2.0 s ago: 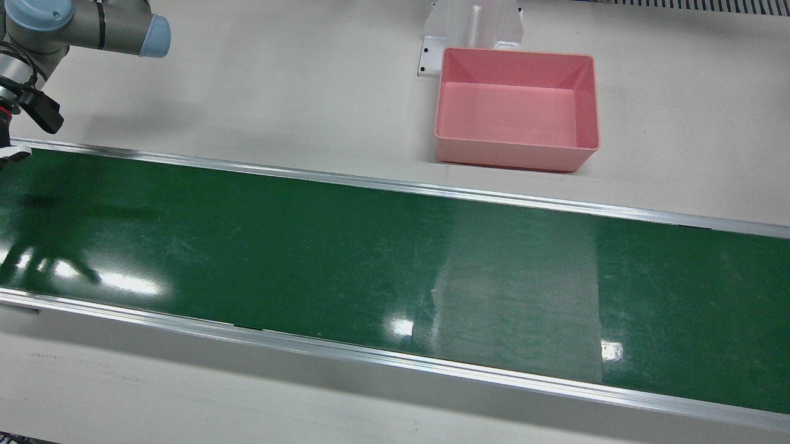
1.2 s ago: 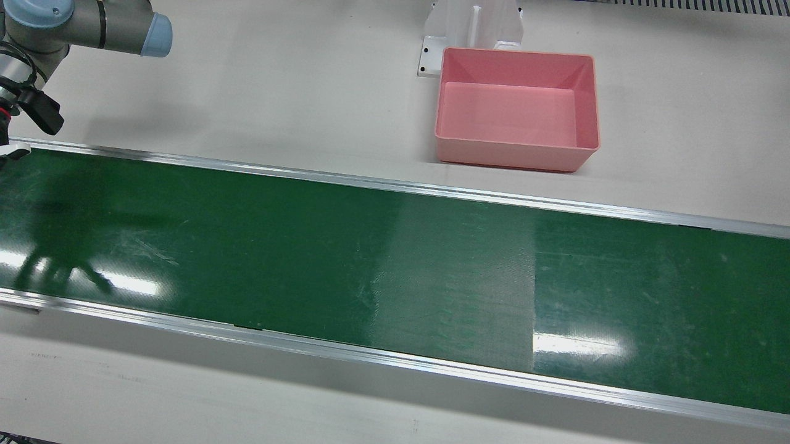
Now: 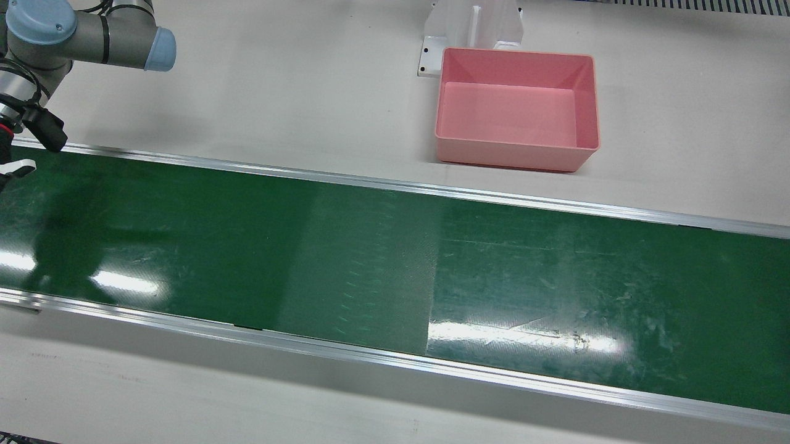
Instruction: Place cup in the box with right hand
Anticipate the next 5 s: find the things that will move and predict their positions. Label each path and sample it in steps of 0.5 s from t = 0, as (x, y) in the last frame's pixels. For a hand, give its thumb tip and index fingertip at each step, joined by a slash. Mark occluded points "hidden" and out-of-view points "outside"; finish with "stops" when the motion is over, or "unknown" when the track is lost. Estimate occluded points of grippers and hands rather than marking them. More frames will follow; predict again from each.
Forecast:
light blue plastic cup: hidden (788, 322) (755, 316) (712, 308) (668, 300) (621, 294) (574, 287) (527, 279) (480, 272) (434, 266) (388, 260)
white and black five-fingered robot hand: (35, 165)/(0, 227) (43, 166)/(0, 231) (50, 170)/(6, 238) (57, 173)/(13, 247) (62, 177)/(17, 253) (64, 177)/(13, 255) (66, 179)/(13, 257) (68, 180)/(13, 259) (71, 181)/(14, 261) stops

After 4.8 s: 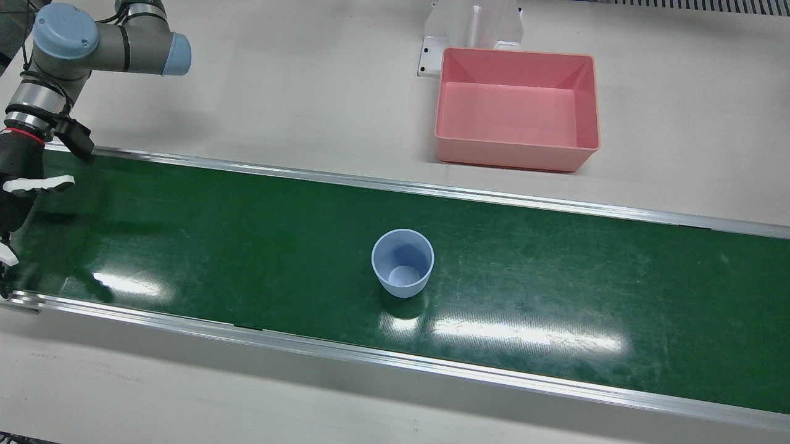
light blue plastic cup: (402, 261) (359, 256) (315, 250) (272, 244) (232, 239) (192, 234) (155, 230) (119, 226) (82, 222) (63, 217) (55, 205)
white and black five-fingered robot hand: (74, 181)/(17, 261) (77, 180)/(21, 261) (81, 180)/(26, 261) (84, 179)/(30, 260) (86, 180)/(31, 260) (87, 181)/(32, 260) (88, 182)/(32, 261) (88, 182)/(32, 261) (88, 182)/(32, 261) (94, 179)/(37, 253) (102, 167)/(42, 233)

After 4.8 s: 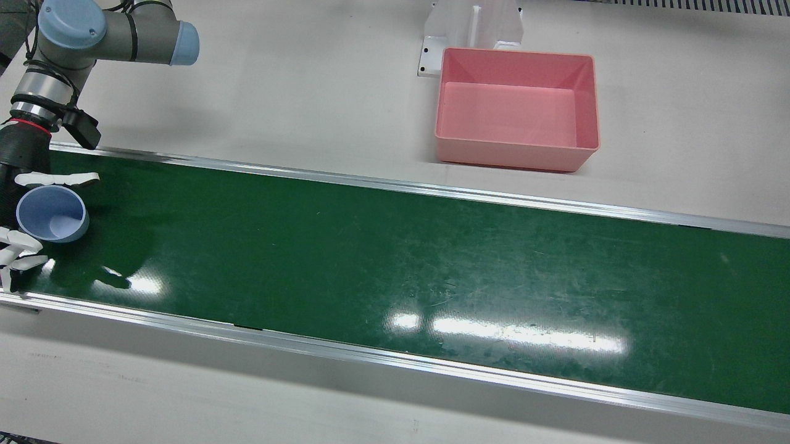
light blue plastic cup: (52, 213) (61, 187) (70, 161) (164, 122) (336, 73) (435, 51) (469, 54) (494, 52) (497, 53) (493, 79) (488, 95)
white and black five-fingered robot hand: (99, 176)/(41, 247) (109, 149)/(44, 205) (119, 121)/(47, 163) (199, 83)/(149, 112) (345, 35)/(344, 53) (431, 16)/(454, 31) (463, 22)/(487, 39) (490, 19)/(514, 49) (492, 1)/(514, 57) (467, 1)/(492, 56) (386, 24)/(396, 74)

